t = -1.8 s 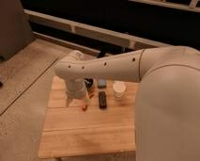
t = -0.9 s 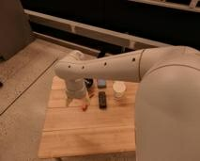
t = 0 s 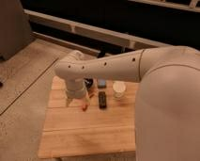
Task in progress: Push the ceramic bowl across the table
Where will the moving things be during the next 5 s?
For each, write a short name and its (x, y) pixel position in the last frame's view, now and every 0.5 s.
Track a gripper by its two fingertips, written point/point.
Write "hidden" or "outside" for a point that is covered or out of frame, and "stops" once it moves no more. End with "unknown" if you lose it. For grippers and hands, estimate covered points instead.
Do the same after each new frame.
robot's right gripper: (70, 106)/(89, 104) (70, 106)/(89, 104) (70, 107)/(89, 105) (74, 102)/(91, 100) (75, 99)/(91, 98) (79, 95)/(94, 95) (82, 99)/(97, 97) (81, 100)/(96, 97) (82, 100)/(96, 97) (78, 106)/(90, 99) (76, 101)/(88, 94)

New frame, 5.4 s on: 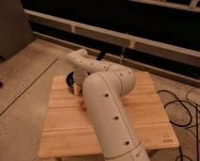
robot's right gripper: (77, 97)/(90, 90) (79, 97)/(92, 92) (79, 93)/(92, 87) (77, 105)/(92, 101) (75, 108)/(91, 107) (77, 104)/(92, 102) (79, 96)/(93, 92) (79, 91)/(92, 86) (79, 91)/(92, 86) (79, 91)/(92, 86) (80, 94)/(93, 89)

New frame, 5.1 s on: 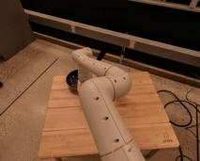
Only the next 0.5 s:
black ceramic bowl: (79, 81) (78, 75)
robot's right gripper: (81, 94)/(94, 89) (86, 84)/(97, 78)

